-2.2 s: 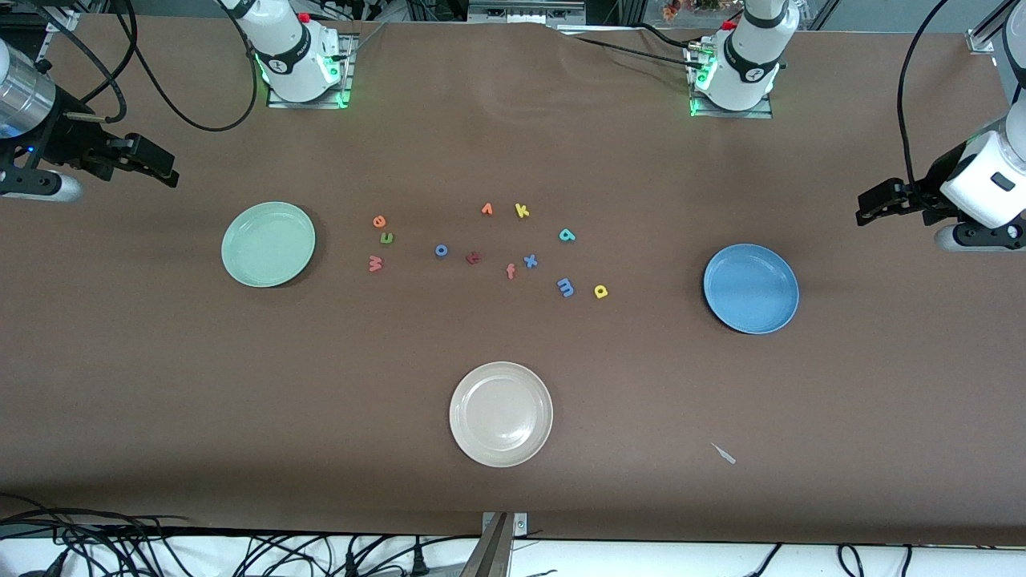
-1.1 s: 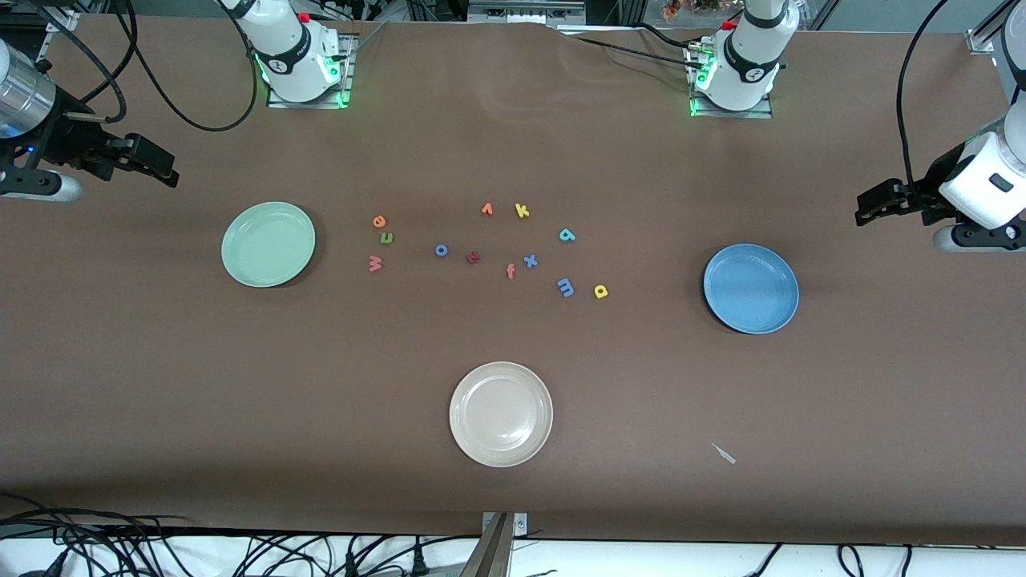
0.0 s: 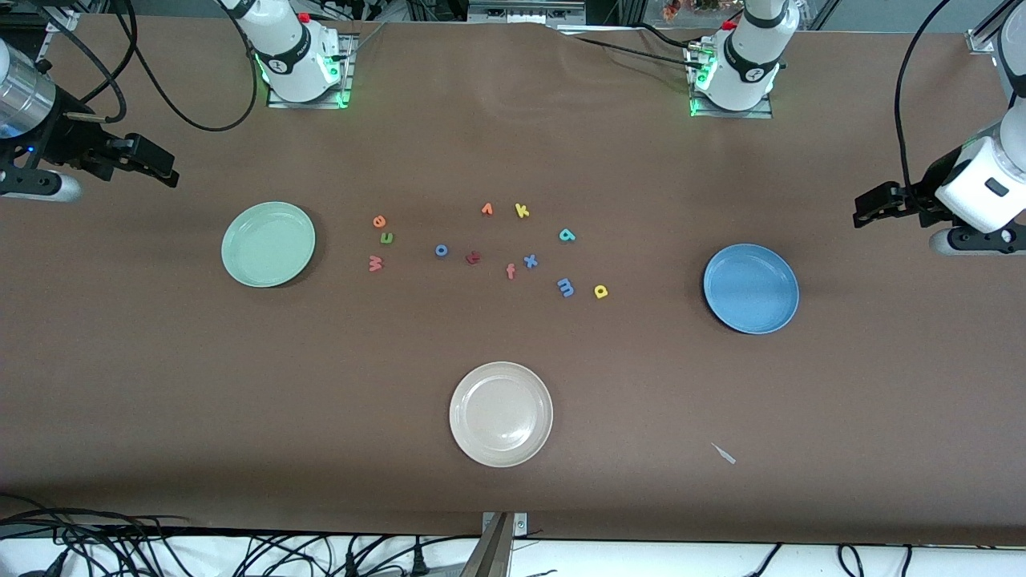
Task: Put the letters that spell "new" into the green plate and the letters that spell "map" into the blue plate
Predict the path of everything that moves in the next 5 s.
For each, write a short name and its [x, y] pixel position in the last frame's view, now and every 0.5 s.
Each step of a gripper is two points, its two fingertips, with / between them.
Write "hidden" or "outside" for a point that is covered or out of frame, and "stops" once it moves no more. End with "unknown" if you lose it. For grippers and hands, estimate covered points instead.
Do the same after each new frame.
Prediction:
robot's left gripper: [857, 218]/[920, 216] [803, 248]/[858, 249] [694, 279]/[743, 278] [608, 296]/[649, 282] [587, 286]/[623, 268] [590, 289]/[617, 274] [596, 287]/[607, 281] [639, 283]/[651, 280] [723, 270]/[735, 275] [739, 266]/[759, 278] [661, 276]/[704, 276]
robot's right gripper: [114, 176]/[173, 181] [115, 175]/[175, 181] [144, 171]/[204, 173] [236, 194]/[291, 189] [325, 220]/[371, 223] [362, 232]/[391, 235] [372, 240]/[400, 245] [375, 236]/[401, 240] [384, 238]/[395, 240] [342, 242]/[354, 243] [256, 244]/[268, 242]

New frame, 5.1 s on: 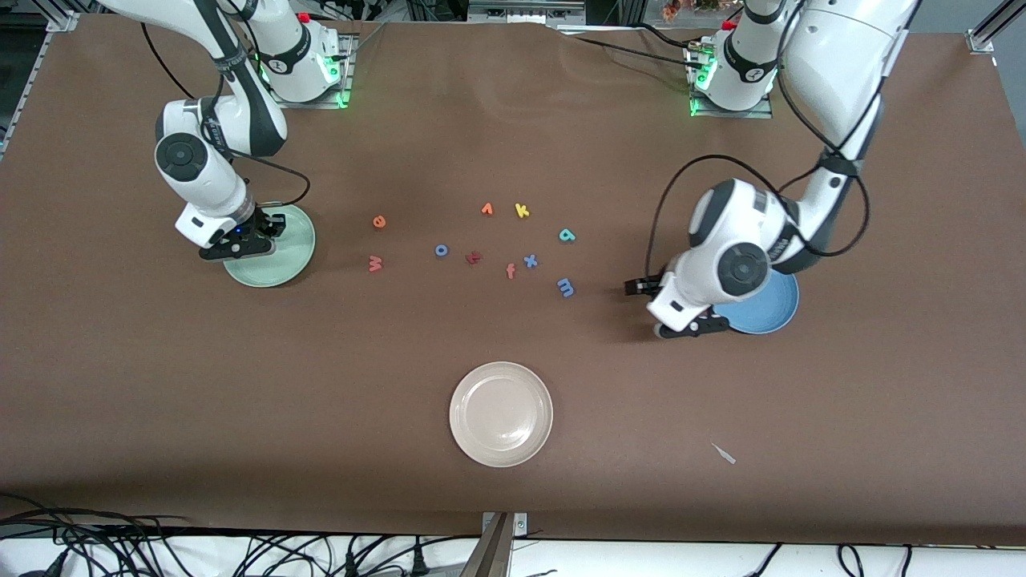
blue letter m: [564, 287] [564, 287] hidden hidden hidden hidden hidden hidden [720, 292] stops
robot's left gripper: [635, 281]/[677, 274] [566, 282]/[600, 260] [555, 287]/[585, 263] [562, 286]/[575, 276] [575, 285]/[585, 279] [671, 277]/[684, 275] [739, 270]/[752, 274] [706, 264]/[744, 272] [621, 250]/[663, 242] [569, 237]/[601, 213] [559, 235]/[585, 207]
robot's right gripper: [259, 243]/[271, 241] [249, 241]/[283, 237] [305, 222]/[346, 228] [349, 211]/[383, 226] [362, 216]/[390, 230] [370, 218]/[390, 228] [375, 220]/[388, 226] [364, 219]/[375, 223] [279, 232]/[291, 233] [278, 231]/[302, 233] [291, 241]/[333, 244]

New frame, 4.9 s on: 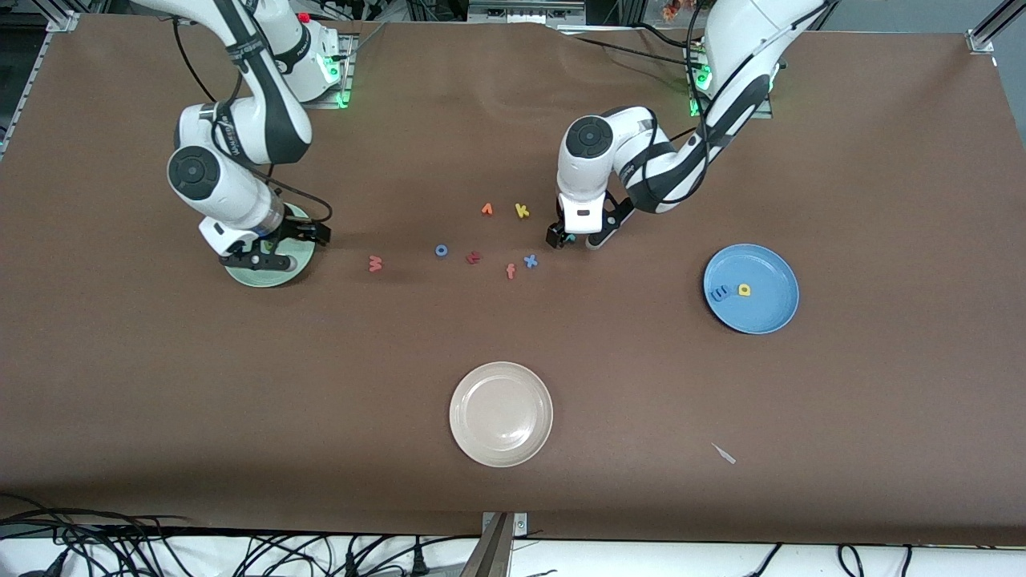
teal letter p: [566, 236] hidden hidden hidden hidden hidden hidden hidden hidden [760, 293] [760, 293]
pink letter w: [375, 263] [375, 263] [375, 263] hidden hidden hidden hidden hidden hidden [247, 242] [247, 242]
robot's left gripper: [561, 235]/[587, 207] [554, 238]/[576, 214] [561, 235]/[569, 226] [578, 240]/[587, 233] [657, 254]/[669, 251] [732, 266]/[745, 268] [748, 269]/[780, 279] [787, 272]/[835, 282] [832, 268]/[883, 267] [869, 224]/[933, 221] [858, 197]/[924, 195]
robot's right gripper: [280, 239]/[321, 242] [325, 245]/[367, 245] [358, 258]/[389, 256] [363, 266]/[392, 264] [372, 264]/[383, 264] [345, 262]/[357, 261] [259, 241]/[271, 239] [241, 236]/[252, 234] [231, 241]/[253, 237] [215, 243]/[258, 236] [164, 242]/[218, 230]

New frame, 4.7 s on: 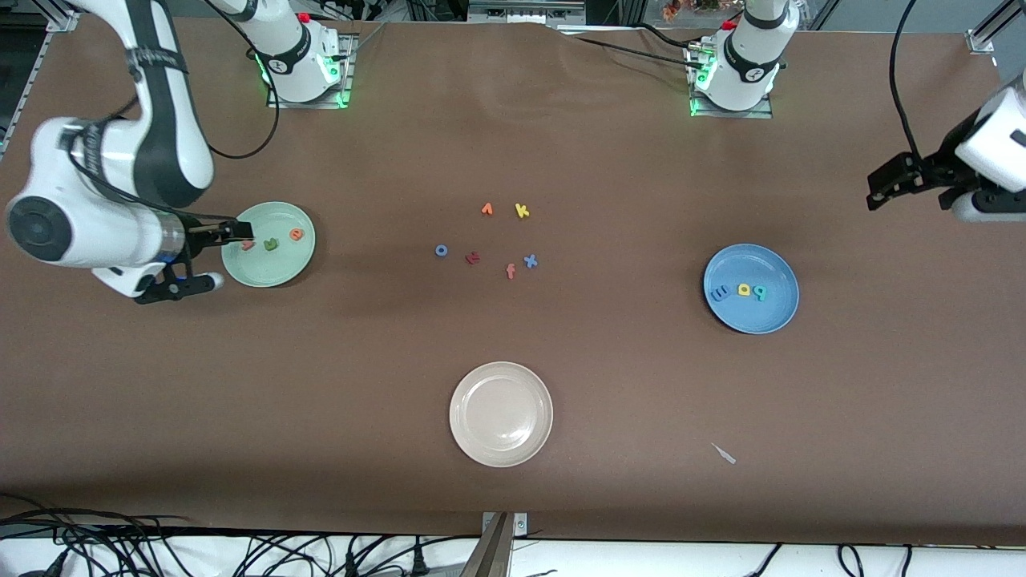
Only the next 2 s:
robot's right gripper: [200, 244]/[247, 235] [146, 230]/[201, 220] [104, 217]/[163, 211] [75, 190]/[138, 187] [73, 191]/[137, 190]

